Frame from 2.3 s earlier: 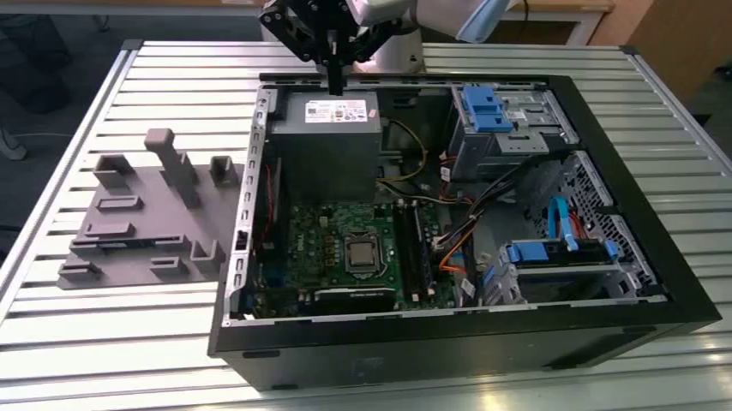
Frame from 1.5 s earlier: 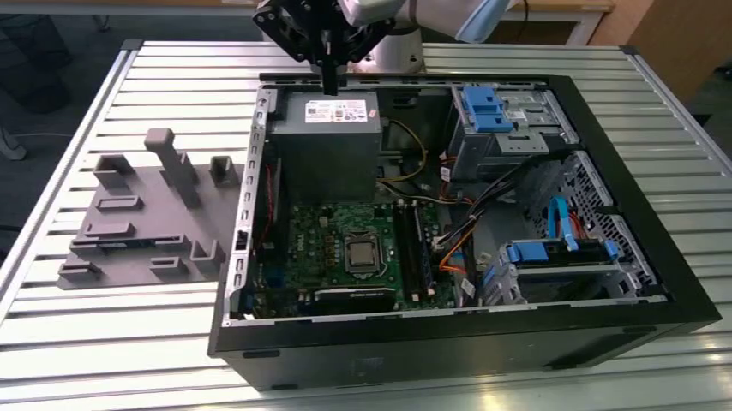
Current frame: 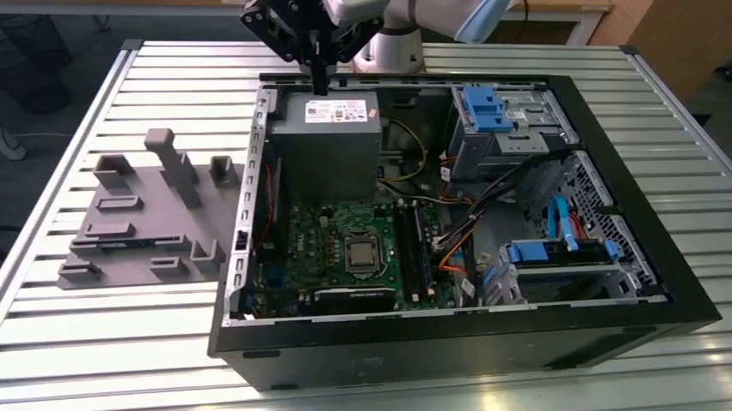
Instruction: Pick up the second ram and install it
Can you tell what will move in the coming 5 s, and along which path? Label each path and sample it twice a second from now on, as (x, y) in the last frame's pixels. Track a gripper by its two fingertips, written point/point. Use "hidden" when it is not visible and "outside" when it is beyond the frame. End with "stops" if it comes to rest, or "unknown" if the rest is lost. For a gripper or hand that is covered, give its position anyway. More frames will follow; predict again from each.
gripper: (321, 92)/(320, 92) (319, 92)/(318, 92) (318, 93)/(317, 93) (316, 93)/(316, 93) (315, 93)/(314, 93) (313, 93)/(313, 93) (312, 93)/(311, 93) (310, 93)/(309, 93) stops

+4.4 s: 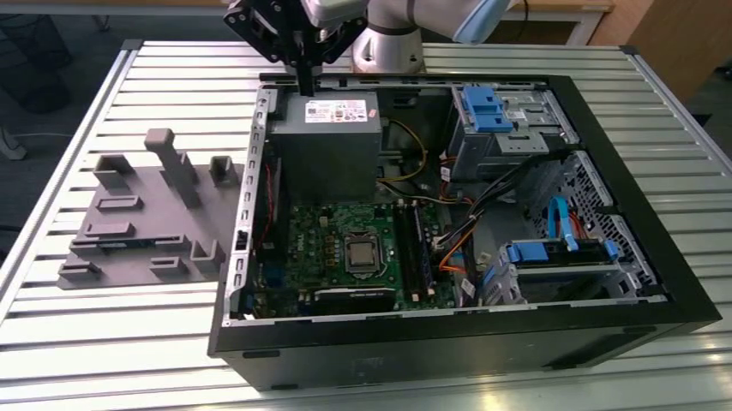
gripper: (307, 93)/(307, 93) (306, 93)/(305, 93) (305, 93)/(304, 93) (303, 93)/(302, 93) (301, 94)/(301, 94) (299, 94)/(298, 94) (296, 94)/(296, 94) (294, 94)/(293, 94) (292, 94)/(291, 94) stops

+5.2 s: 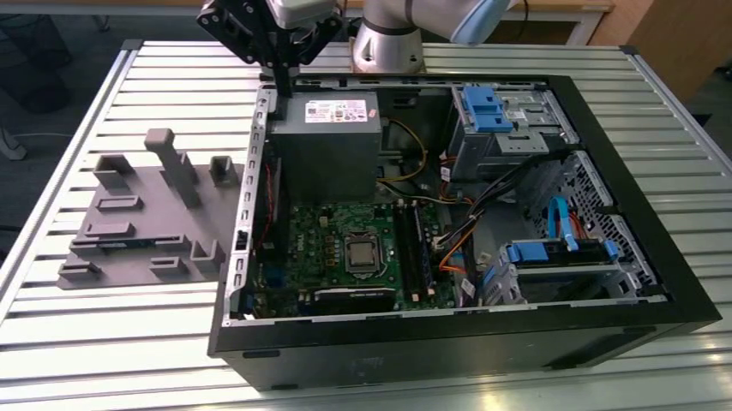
gripper: (287, 94)/(286, 94) (285, 94)/(284, 94) (283, 94)/(282, 94) (281, 95)/(280, 95) (279, 95)/(278, 95) (276, 95)/(276, 95) (273, 95)/(272, 95) (270, 95)/(269, 95) stops

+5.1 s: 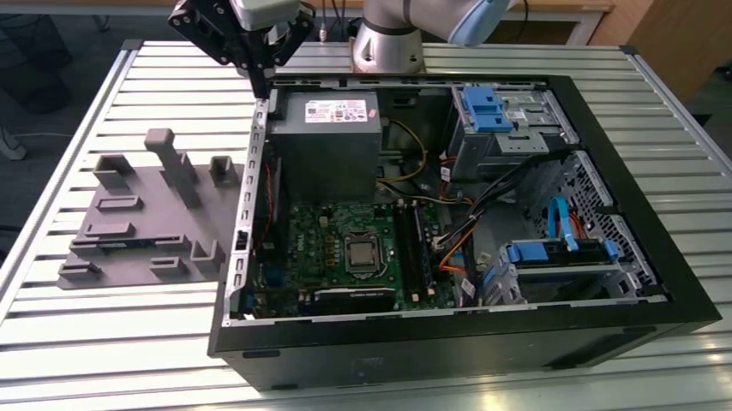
gripper: (264, 95)/(264, 95) (261, 95)/(261, 95) (258, 95)/(258, 95) (256, 96)/(255, 96) (253, 96)/(252, 96) (251, 96)/(250, 96) (248, 96)/(248, 96) (246, 96)/(245, 96) (242, 96)/(242, 96) (239, 97)/(238, 97) (231, 97)/(230, 97)

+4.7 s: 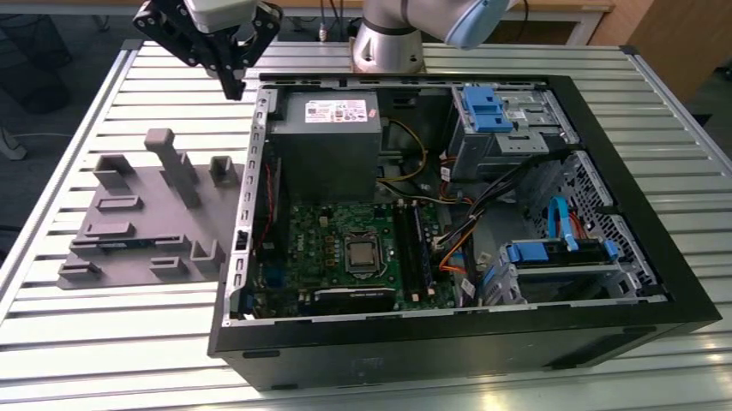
gripper: (236, 97)/(236, 97) (227, 97)/(227, 97) (219, 98)/(219, 98) (212, 102)/(211, 102) (202, 112)/(201, 112) (188, 119)/(188, 119) (166, 121)/(165, 121) (142, 123)/(141, 123) (119, 124)/(118, 123) (97, 124)/(97, 124) (80, 125)/(79, 125)

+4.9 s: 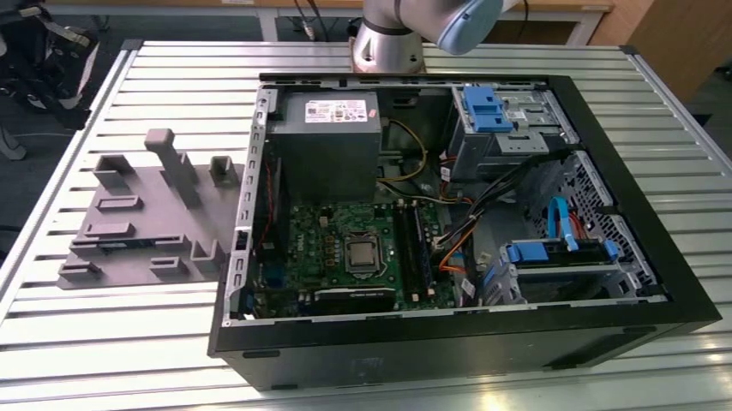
gripper: (83, 125)/(83, 125) (66, 126)/(65, 126) (54, 127)/(54, 127) stops

